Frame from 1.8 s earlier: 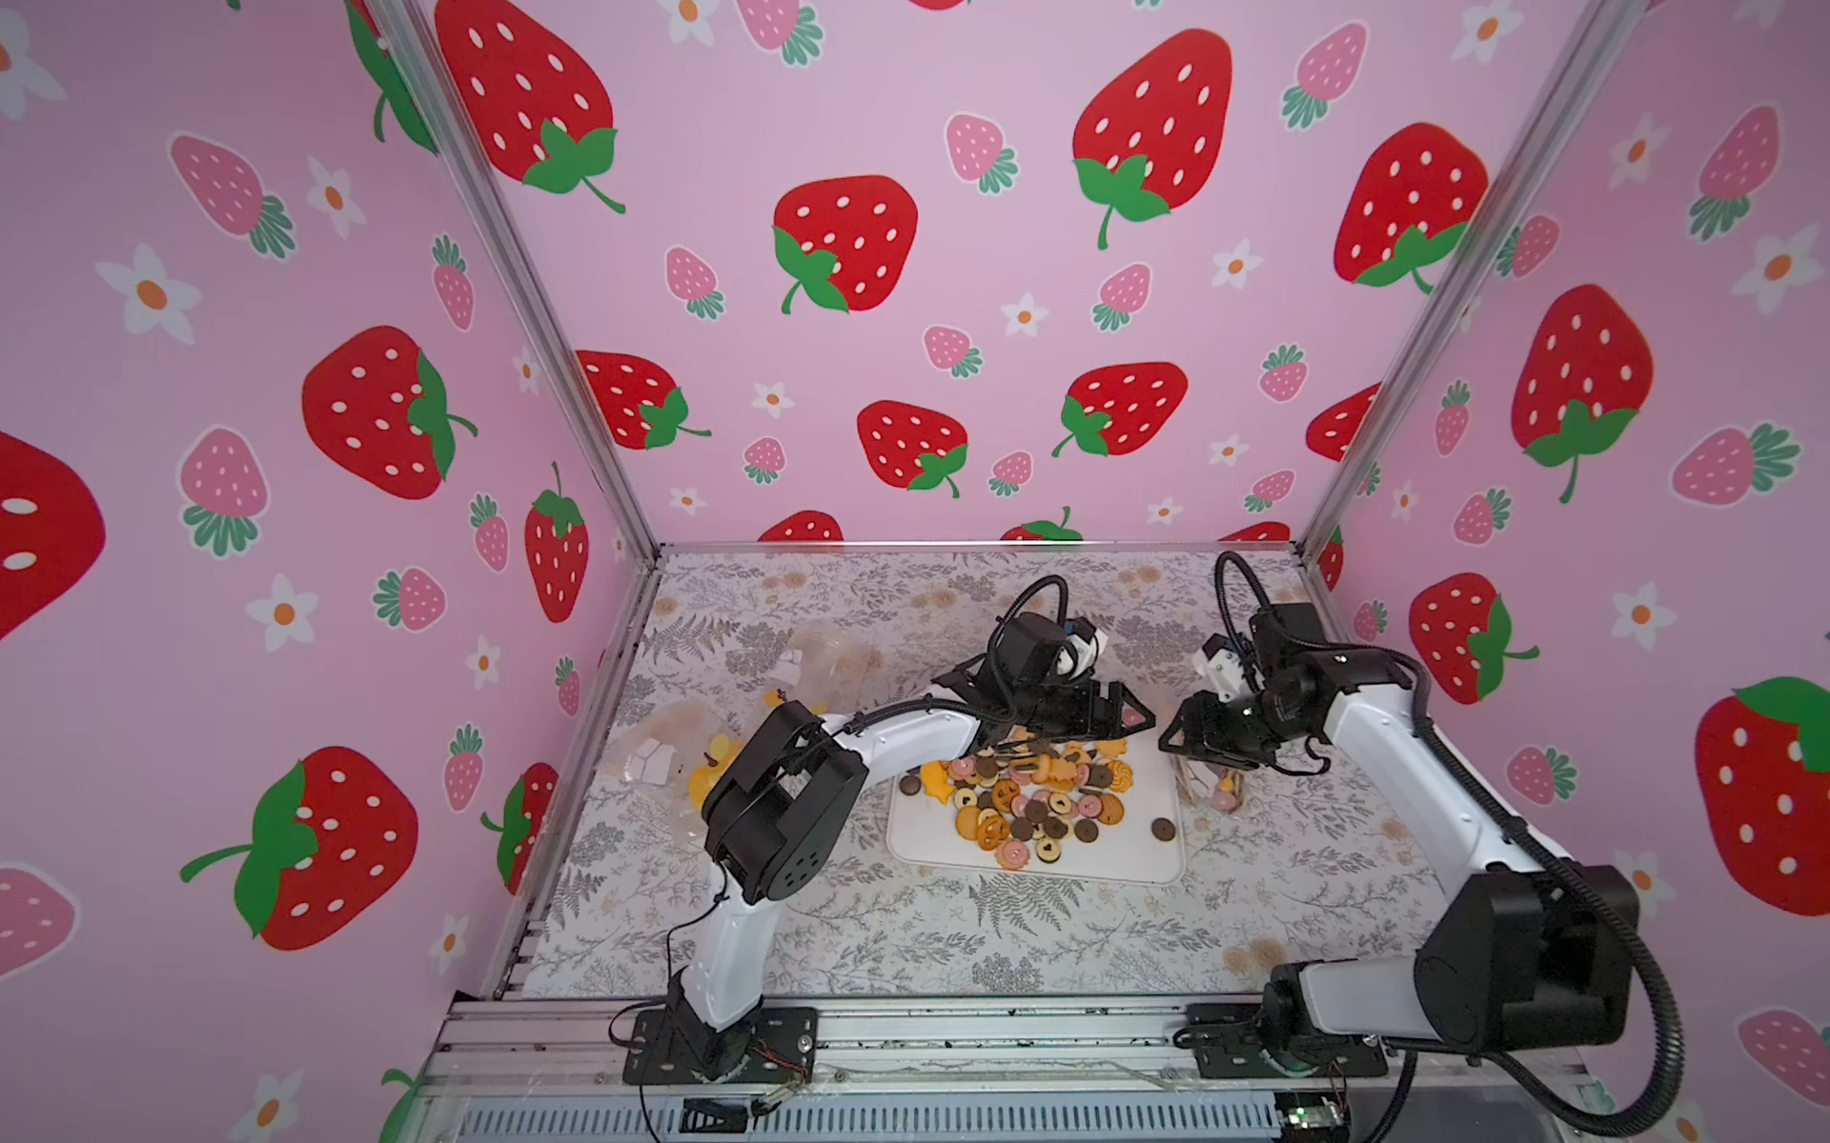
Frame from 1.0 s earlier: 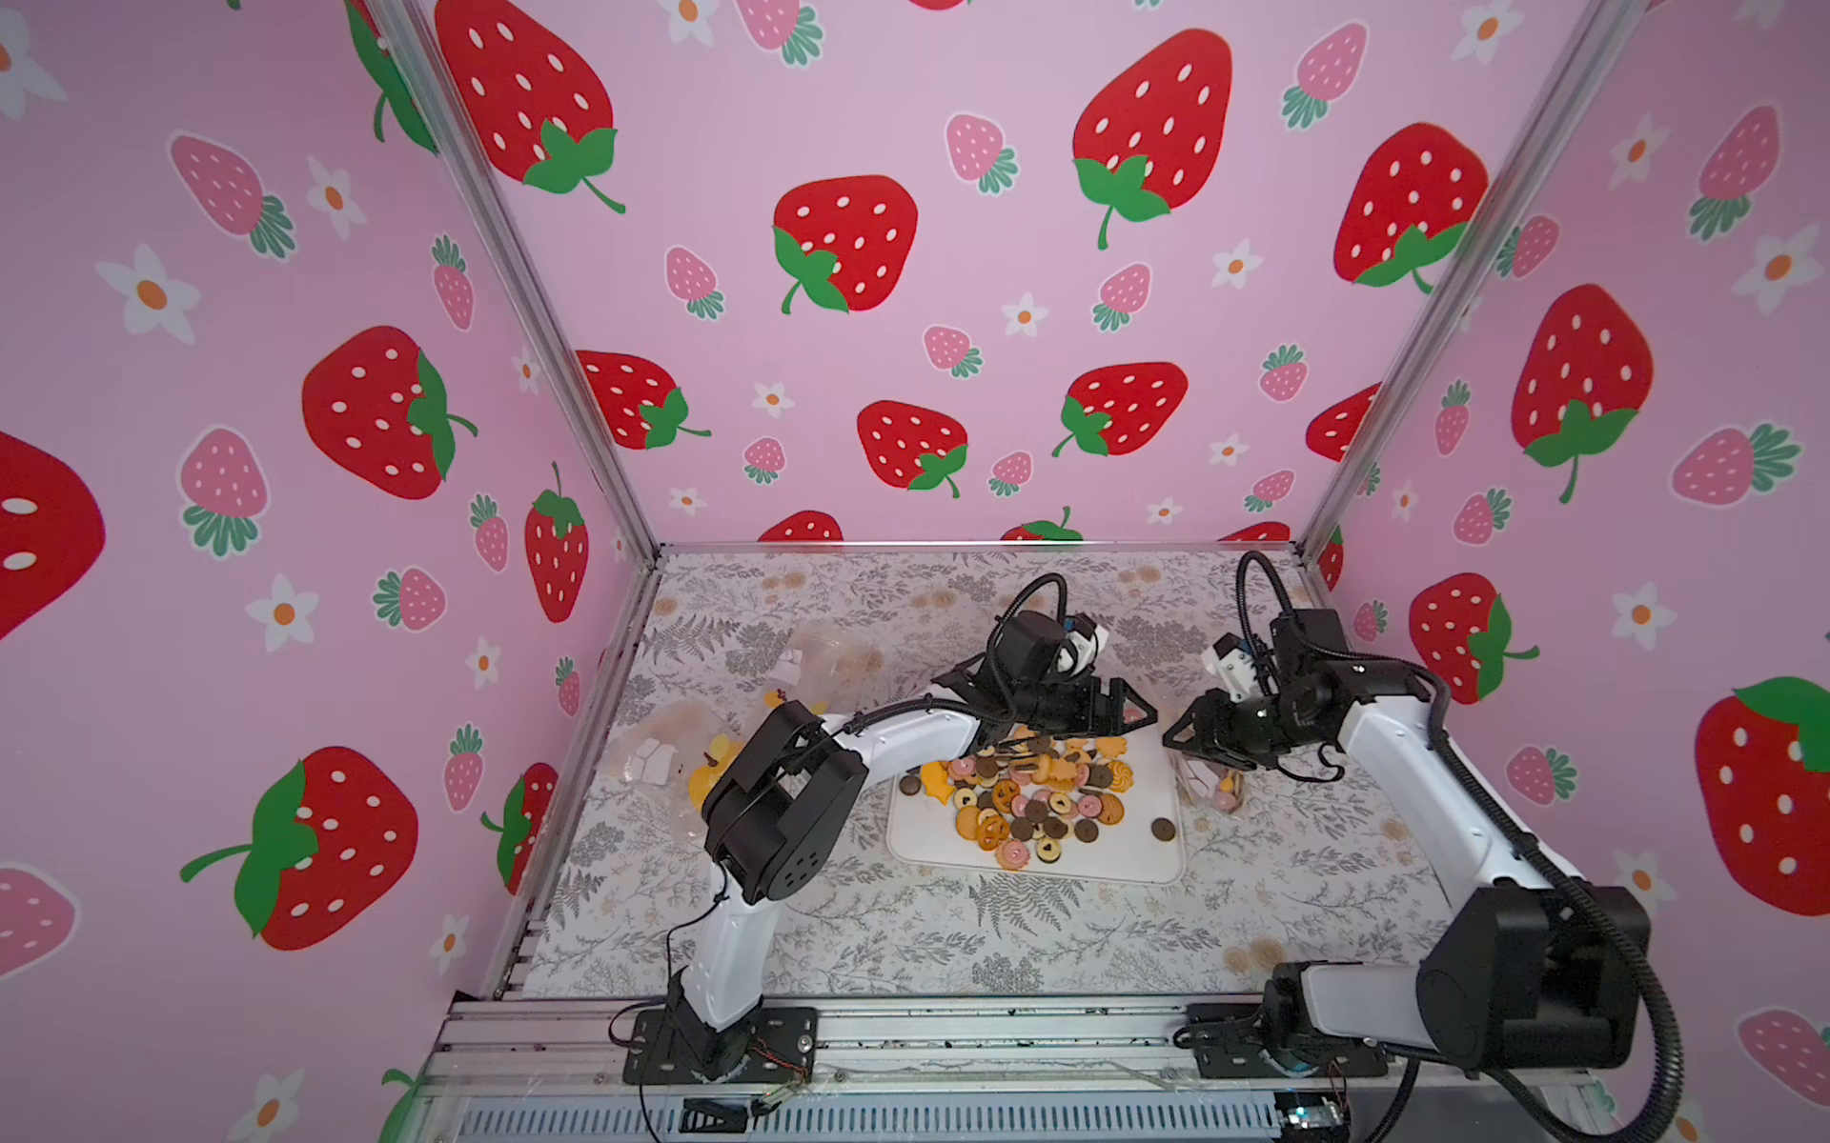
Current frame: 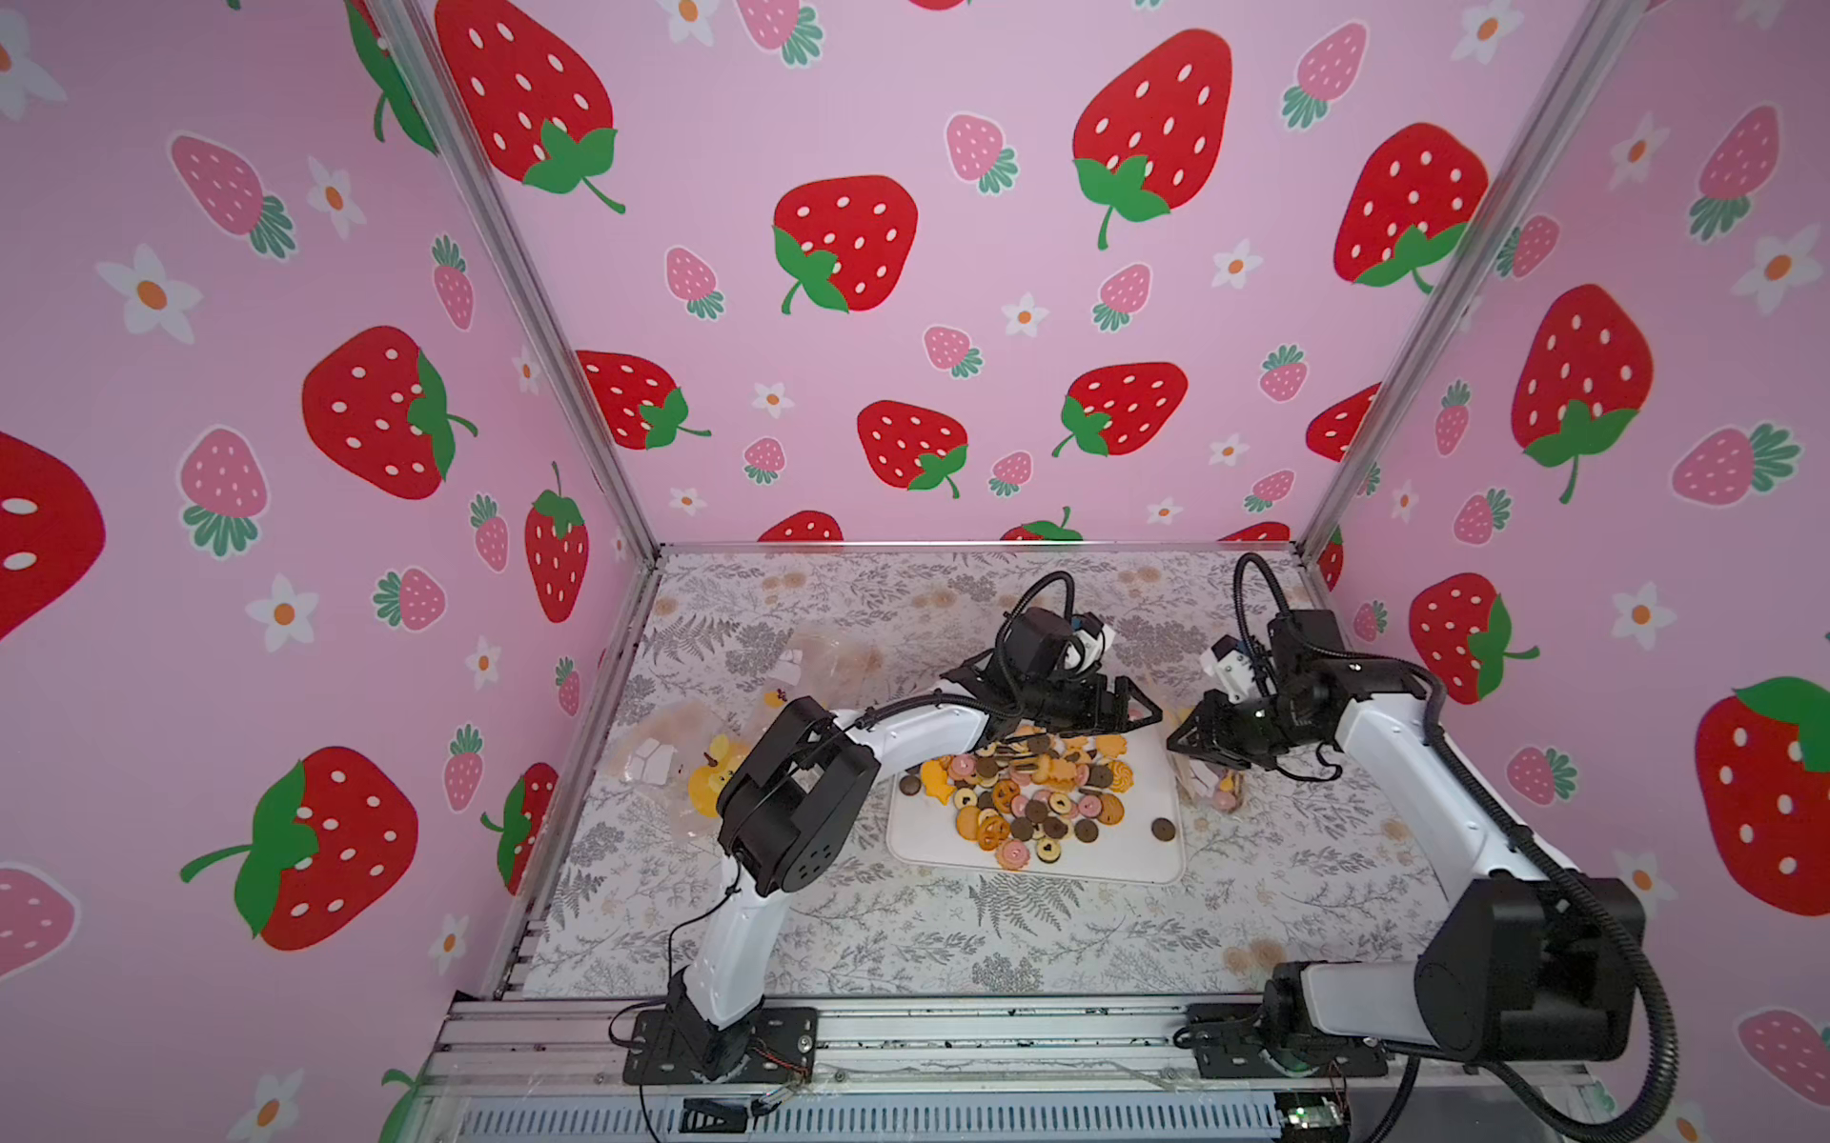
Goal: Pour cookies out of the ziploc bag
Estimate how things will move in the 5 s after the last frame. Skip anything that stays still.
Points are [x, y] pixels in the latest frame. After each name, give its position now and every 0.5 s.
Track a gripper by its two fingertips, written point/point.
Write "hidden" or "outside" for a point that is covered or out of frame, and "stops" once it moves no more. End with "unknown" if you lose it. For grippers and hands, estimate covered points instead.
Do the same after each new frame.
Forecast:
robot's left gripper: [1120, 722]/[1162, 716] [1124, 726]/[1164, 721] [1135, 723]/[1174, 718] [1139, 723]/[1171, 719] [1148, 727]/[1168, 724] [1150, 724]/[1171, 720] [1160, 725]/[1175, 721] stops

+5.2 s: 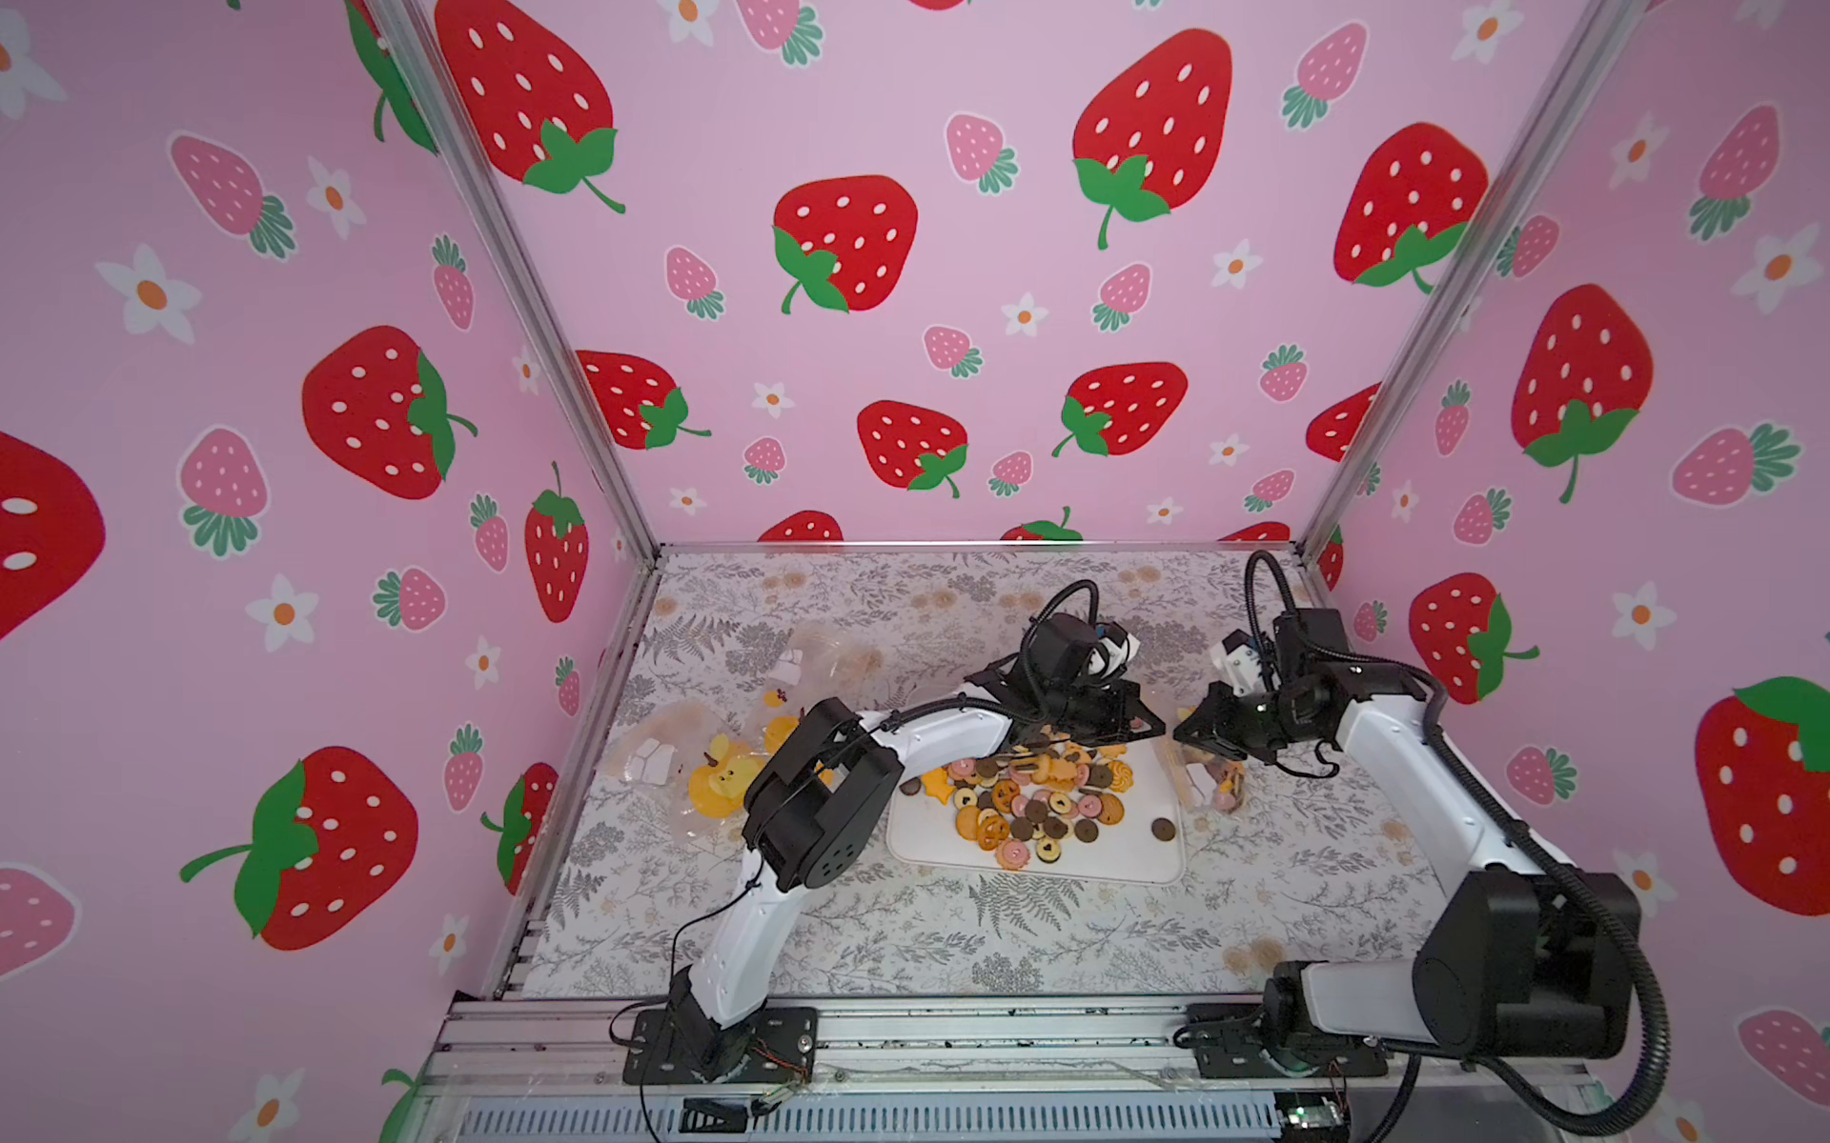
robot's left gripper: [1166, 730]/[1166, 730] [1163, 732]/[1164, 732] [1162, 733]/[1163, 733] [1165, 727]/[1165, 727] [1161, 731]/[1162, 731] [1159, 732]/[1160, 732] [1158, 734]/[1158, 734] [1147, 734]/[1147, 734] [1124, 741]/[1124, 741] [1107, 741]/[1108, 740] [1101, 725]/[1141, 739]
robot's right gripper: [1176, 734]/[1180, 737] [1173, 734]/[1179, 738] [1168, 734]/[1175, 738] [1168, 737]/[1170, 738] [1176, 737]/[1178, 738] [1194, 723]/[1197, 723] [1209, 708]/[1212, 708] [1211, 699]/[1213, 699] [1212, 700]/[1215, 700] [1193, 698]/[1195, 698] [1181, 698]/[1183, 698]

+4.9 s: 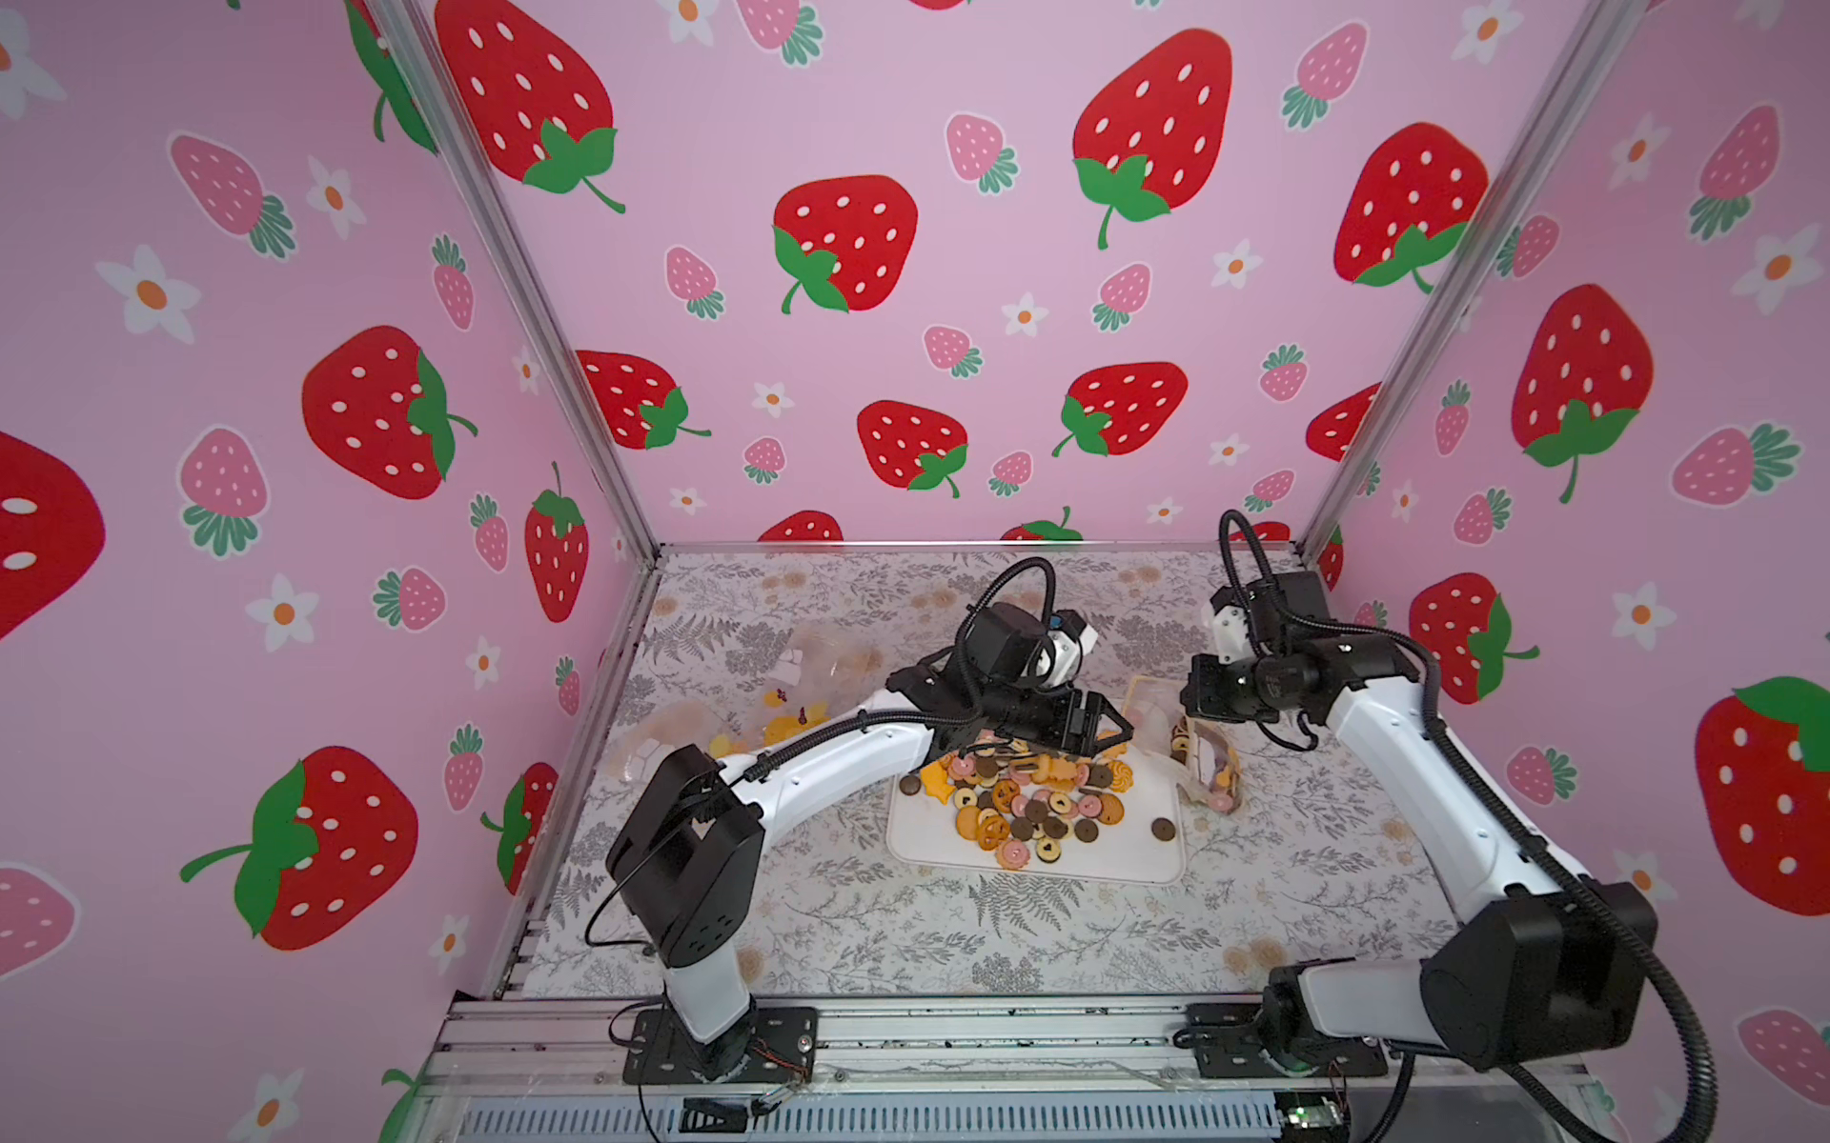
robot's left gripper: [1091, 726]/[1132, 735] [1151, 750]/[1174, 774] [1156, 738]/[1185, 769] [1164, 740]/[1193, 771] [1162, 741]/[1194, 772] [1167, 744]/[1193, 770] [1171, 764]/[1185, 776] [1183, 762]/[1189, 767] [1202, 751]/[1206, 754] [1226, 715]/[1238, 721] [1145, 721]/[1196, 753]
robot's right gripper: [1182, 698]/[1184, 698] [1175, 698]/[1177, 699] [1173, 700]/[1175, 700] [1179, 700]/[1180, 700] [1175, 702]/[1177, 703] [1179, 703]/[1180, 704] [1184, 700]/[1186, 701] [1183, 696]/[1209, 713] [1238, 716]/[1296, 760] [1244, 749]/[1304, 801] [1248, 758]/[1307, 813]

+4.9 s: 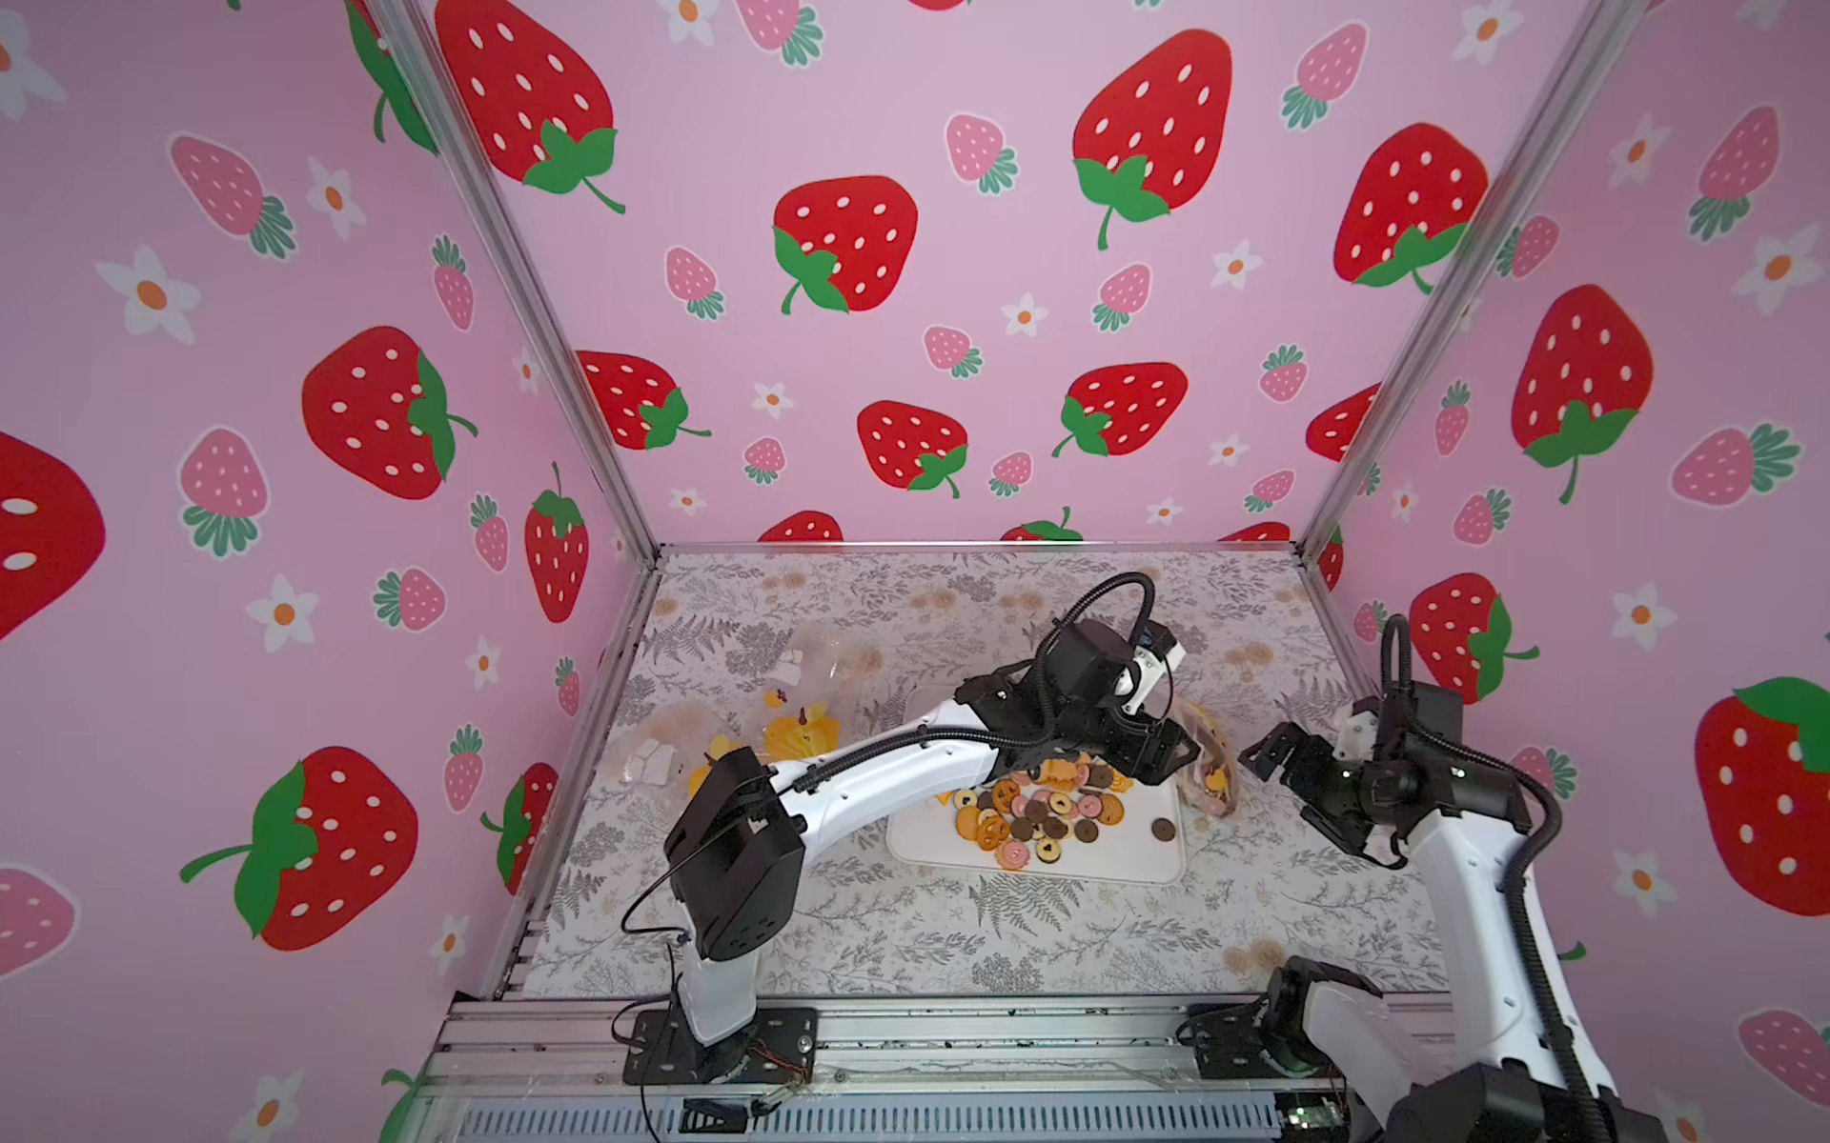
clear ziploc bag of cookies: [1201, 760] [1201, 760] [1204, 760] [1201, 763] [1201, 763] [1197, 749] [1195, 733] [1205, 733] [1199, 724] [1194, 715] [1193, 708]
robot's left gripper: [1152, 724]/[1198, 753] [1147, 736]/[1196, 765] [1164, 739]/[1211, 770] [1179, 770]/[1197, 783] [1214, 744]/[1216, 745] [1177, 708]/[1179, 708] [1174, 690]/[1174, 690] [1213, 708]/[1214, 708] [1203, 668]/[1203, 668] [1201, 664]/[1201, 664] [1189, 663]/[1189, 662]
robot's right gripper: [1244, 758]/[1303, 811] [1267, 768]/[1327, 826] [1269, 775]/[1329, 835] [1279, 776]/[1339, 838] [1271, 776]/[1329, 838] [1240, 769]/[1282, 822] [1214, 788]/[1249, 836] [1249, 760]/[1299, 807] [1203, 743]/[1257, 763] [1179, 729]/[1231, 729] [1185, 706]/[1217, 704]

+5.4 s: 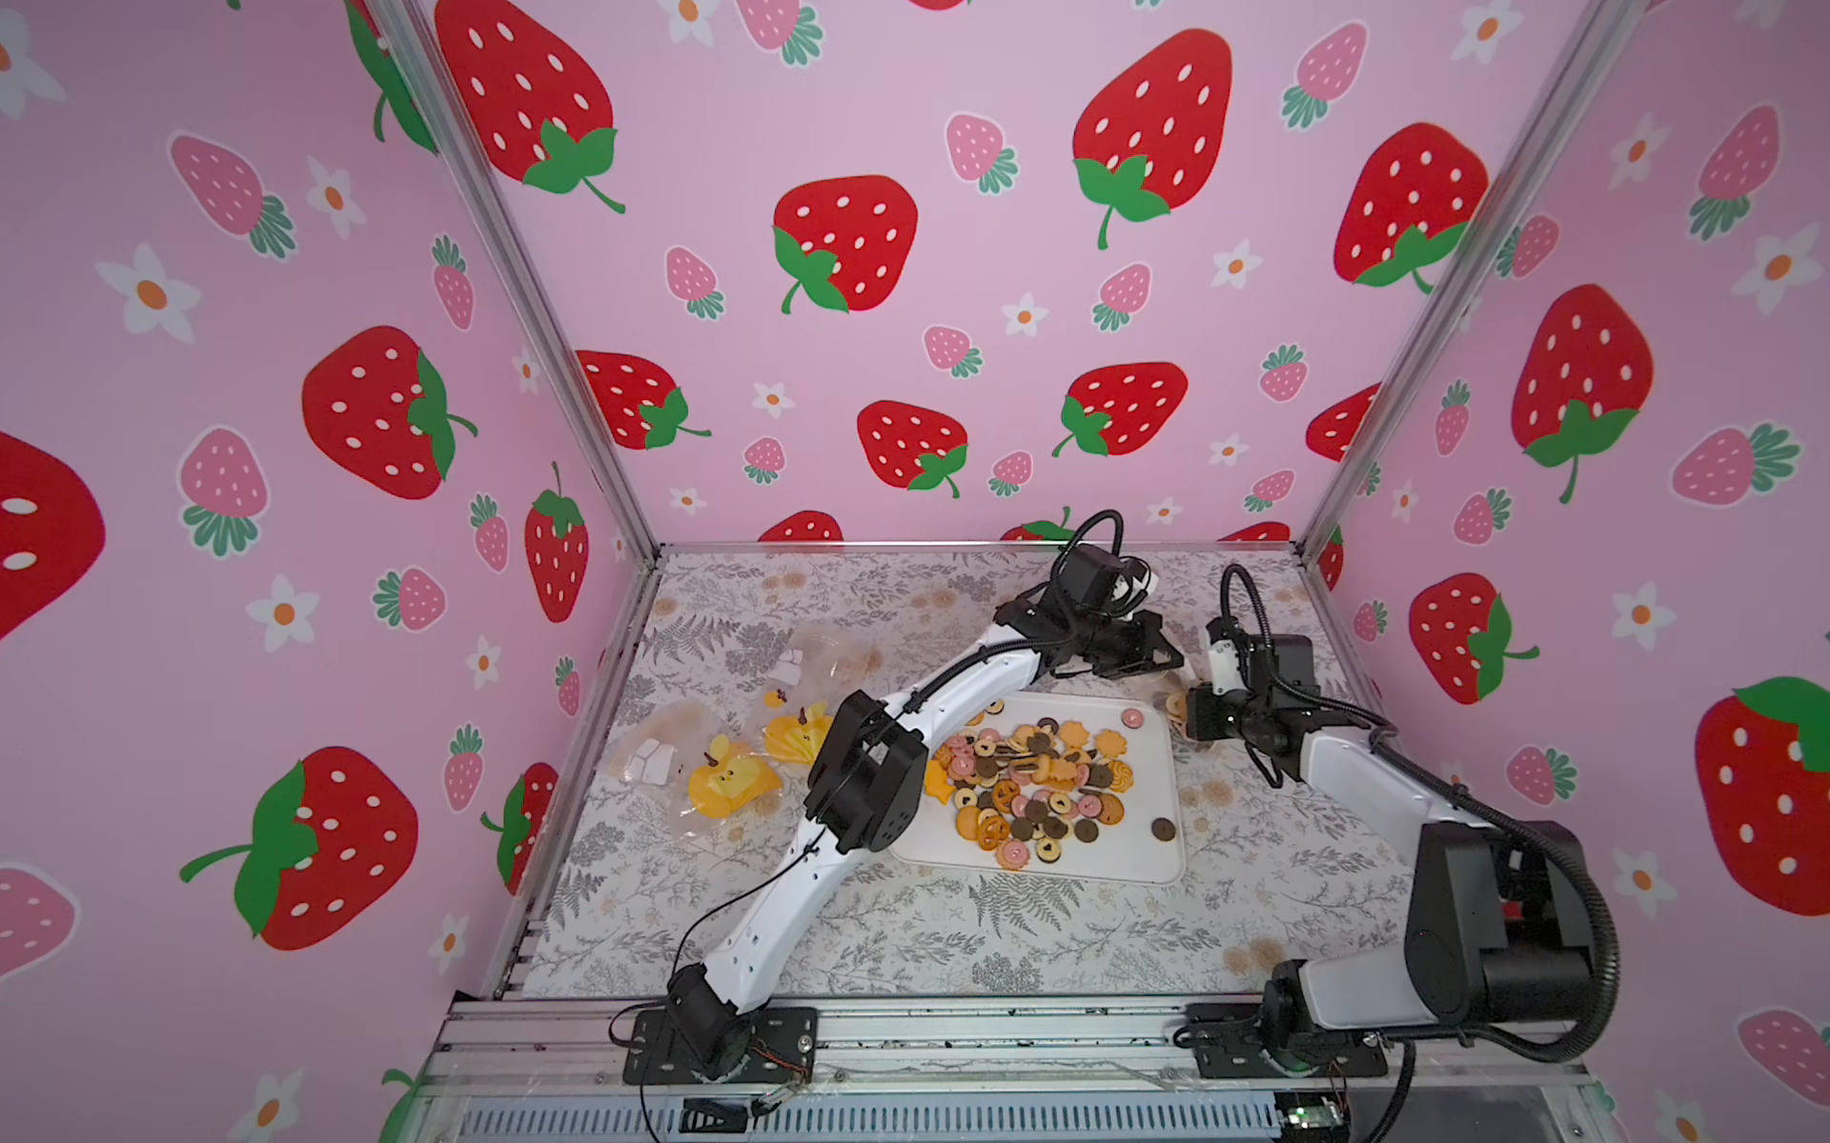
clear ziploc bag of cookies: [1192, 703] [1198, 723] [1203, 744] [1196, 760] [1165, 756] [1144, 750] stops
robot's left gripper: [1182, 661]/[1183, 660] [1193, 661]/[1194, 661] [1213, 721]/[1213, 721] [1178, 732]/[1179, 732] [1113, 725]/[1113, 725] [1092, 736]/[1093, 736] stops
robot's right gripper: [1191, 700]/[1193, 699] [1217, 700]/[1220, 700] [1235, 727]/[1237, 726] [1208, 745]/[1210, 745] [1159, 752]/[1160, 751] [1139, 742]/[1144, 741] [1150, 748]/[1197, 749] [1141, 797]/[1199, 820] [1138, 794]/[1180, 819] [1141, 823]/[1173, 837] [1142, 825]/[1161, 833]

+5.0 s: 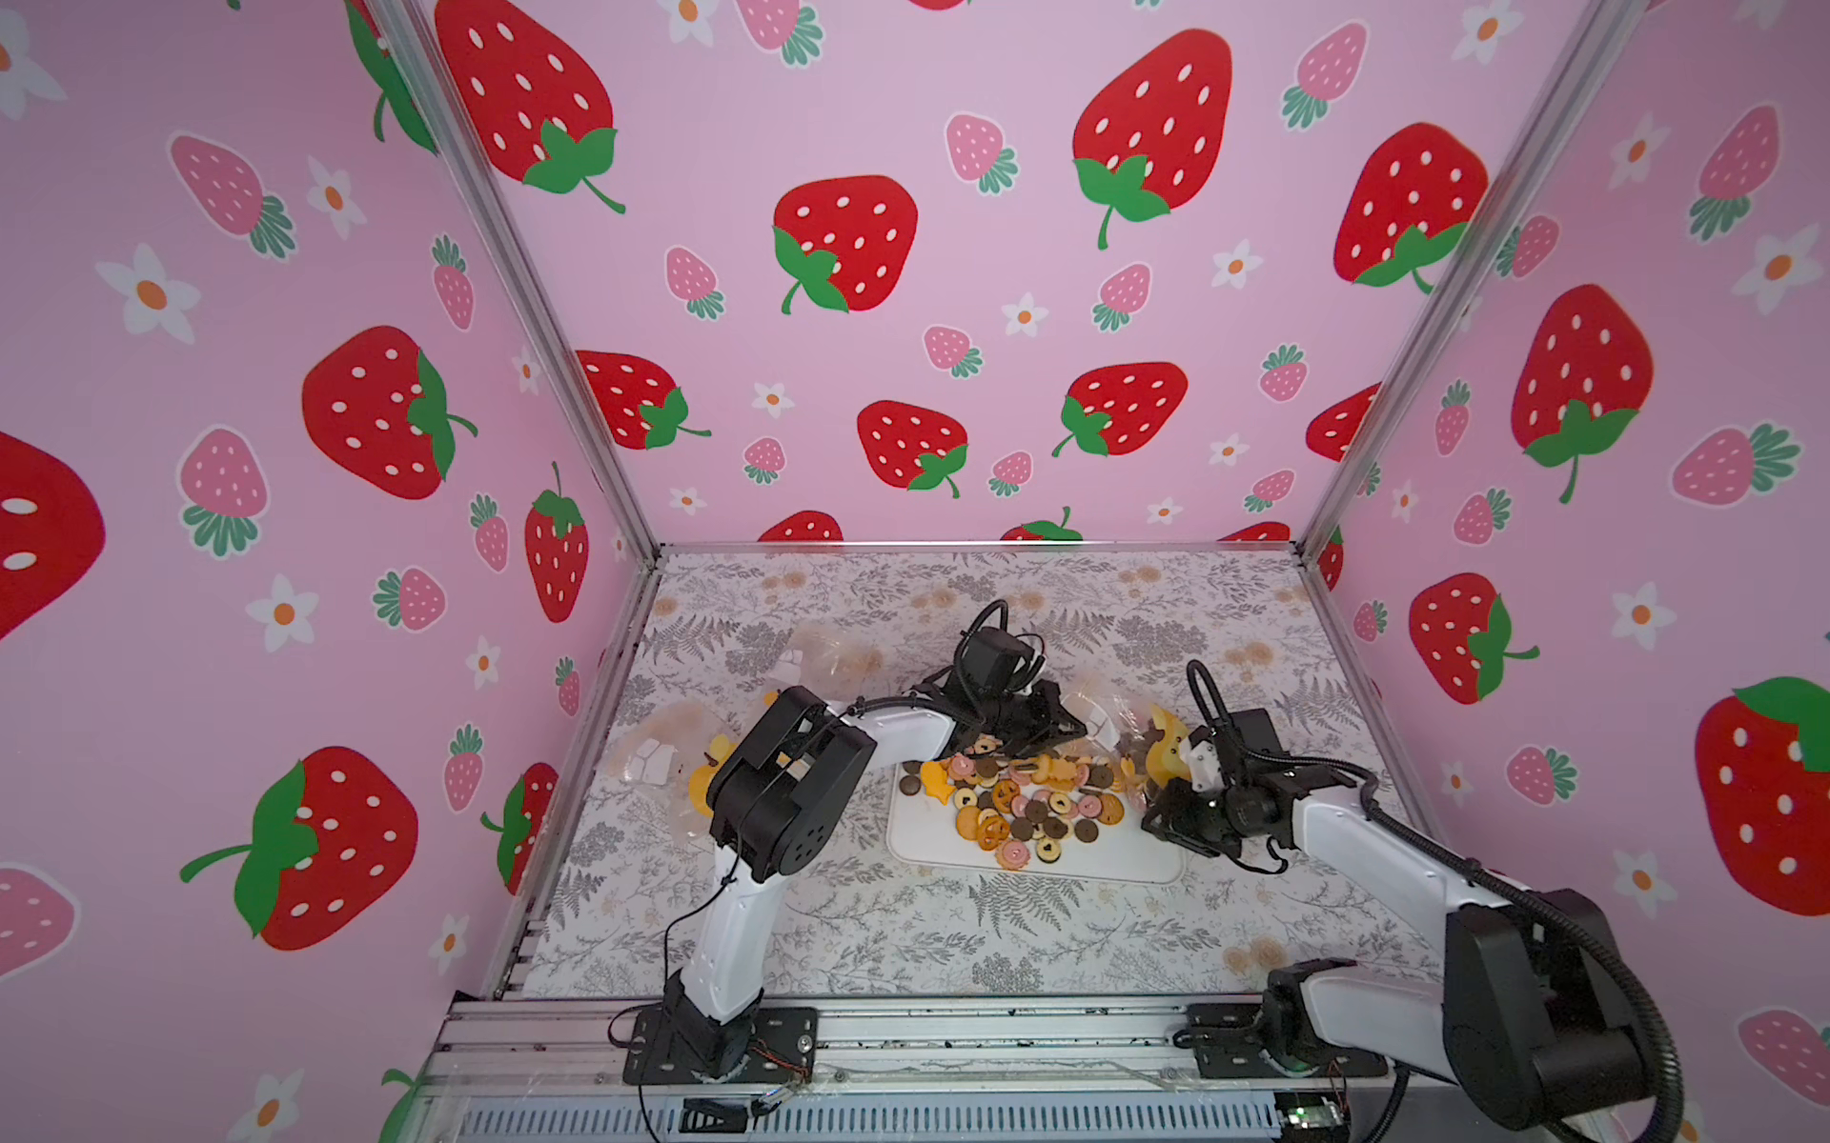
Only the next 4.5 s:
clear ziploc bag of cookies: [1135, 746] [1135, 746] [1143, 748] [1162, 746] [1166, 746] [1161, 746] [1138, 746] [1109, 740] [1084, 740] [1064, 737]
robot's left gripper: [1086, 732]/[1086, 732] [1087, 731]/[1087, 731] [1088, 732]/[1089, 731] [1116, 735]/[1116, 735] [1121, 729]/[1121, 729] [1107, 741]/[1108, 741] [1088, 743]/[1088, 742] [1061, 736]/[1061, 735] [1040, 735]/[1041, 735] [1016, 734]/[1016, 734]
robot's right gripper: [1142, 825]/[1161, 833] [1148, 827]/[1154, 830] [1161, 818]/[1163, 819] [1221, 771]/[1222, 772] [1230, 746]/[1231, 747] [1232, 727]/[1234, 728] [1202, 720]/[1204, 721] [1171, 714]/[1172, 715] [1141, 704]/[1142, 705] [1097, 706]/[1098, 706]

